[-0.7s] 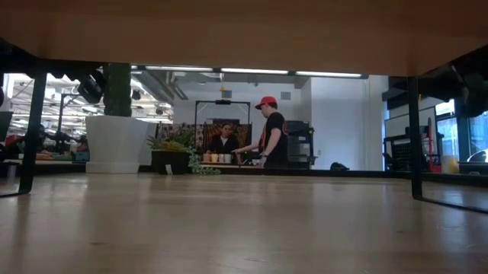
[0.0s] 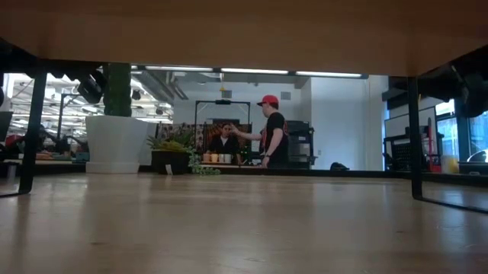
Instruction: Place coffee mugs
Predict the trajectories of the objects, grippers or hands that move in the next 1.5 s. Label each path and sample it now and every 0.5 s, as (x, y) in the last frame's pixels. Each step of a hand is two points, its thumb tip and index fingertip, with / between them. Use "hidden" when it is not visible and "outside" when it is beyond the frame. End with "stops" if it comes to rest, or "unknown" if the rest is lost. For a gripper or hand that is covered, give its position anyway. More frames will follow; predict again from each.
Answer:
human hand on the left: (234, 127)/(230, 124) (226, 145)/(221, 148) (225, 139)/(221, 138) (237, 143)/(230, 144)
human hand on the right: (262, 164)/(263, 167) (274, 166)/(275, 169) (264, 166)/(265, 169) (261, 166)/(262, 169)

